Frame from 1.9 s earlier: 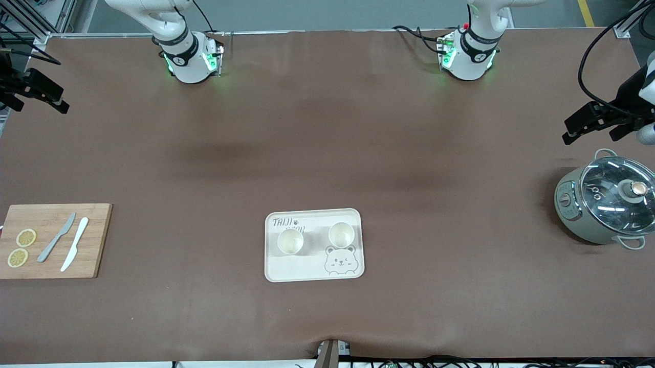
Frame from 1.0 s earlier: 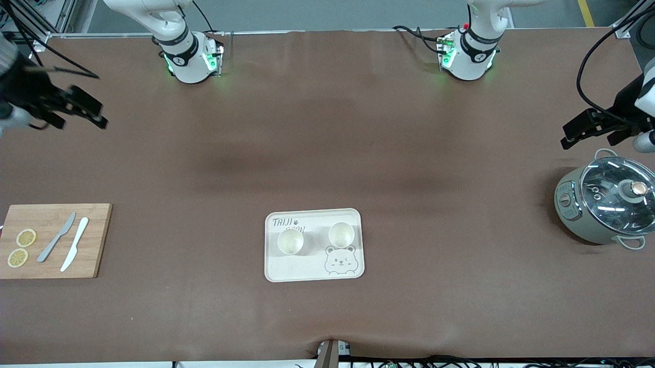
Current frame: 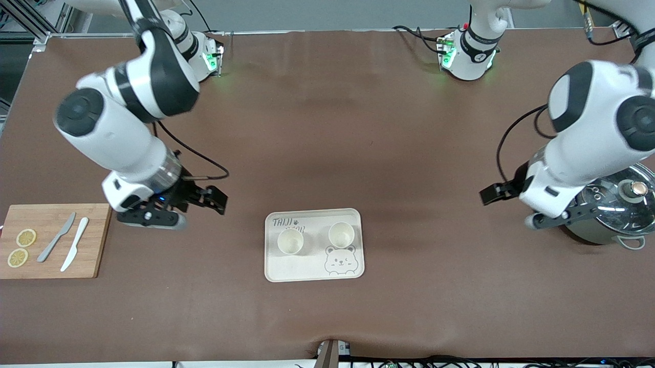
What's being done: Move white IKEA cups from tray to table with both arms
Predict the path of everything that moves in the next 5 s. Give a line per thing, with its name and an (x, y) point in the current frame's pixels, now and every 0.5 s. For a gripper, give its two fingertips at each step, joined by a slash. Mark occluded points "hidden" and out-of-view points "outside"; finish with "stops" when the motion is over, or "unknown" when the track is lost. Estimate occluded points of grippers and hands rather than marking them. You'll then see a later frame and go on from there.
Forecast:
white cup: (291, 241) (291, 241) (291, 241) (291, 241) (291, 241) (291, 241) (291, 241) (289, 243) (286, 244) (275, 246) (228, 246)
white cup: (341, 234) (341, 234) (341, 234) (341, 234) (341, 234) (341, 234) (341, 234) (341, 236) (349, 244) (373, 257) (408, 262)
robot's left gripper: (484, 202)/(519, 195) (443, 229)/(474, 217) (405, 238)/(434, 226) (368, 234)/(397, 222) (351, 234)/(378, 223) (343, 237)/(369, 225) (339, 237)/(362, 226) (348, 236)/(352, 234) (352, 241)/(353, 241) (379, 253)/(380, 252) (413, 261)/(414, 260)
robot's right gripper: (188, 209)/(223, 211) (215, 231)/(246, 233) (244, 239)/(273, 240) (253, 241)/(282, 241) (263, 245)/(290, 244) (264, 246)/(291, 246) (269, 247)/(289, 247) (282, 247)/(283, 247) (282, 247)/(283, 247) (270, 249)/(271, 249) (222, 247)/(224, 247)

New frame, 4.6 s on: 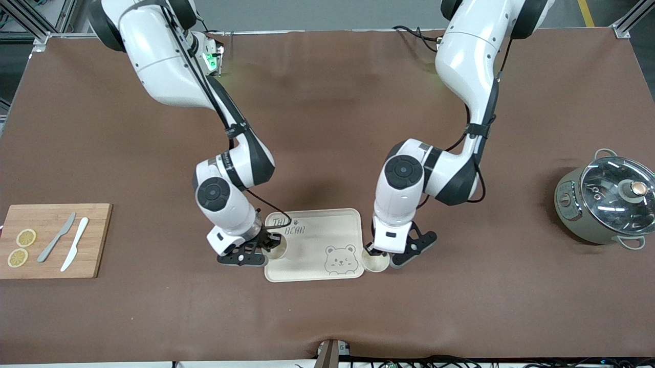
white cup: (273, 246) (222, 245) (170, 245) (147, 246) (159, 255) (167, 260) (173, 262) stops
white cup: (376, 259) (412, 263) (449, 267) (491, 268) (510, 267) (506, 263) stops
robot's left gripper: (383, 253)/(384, 253) (418, 261)/(419, 261) (458, 263)/(459, 263) (501, 266)/(502, 265) (521, 266)/(522, 266) (514, 265)/(520, 264) (509, 268)/(536, 264) (525, 264)/(558, 260) (539, 238)/(575, 234) (554, 208)/(595, 204) (562, 186)/(605, 182)
robot's right gripper: (266, 249)/(267, 249) (215, 246)/(217, 246) (160, 250)/(162, 249) (140, 253)/(141, 252) (153, 262)/(154, 261) (161, 266)/(162, 266) (168, 269)/(169, 268) (164, 271)/(173, 267) (153, 275)/(178, 264) (148, 264)/(173, 253) (114, 233)/(142, 222)

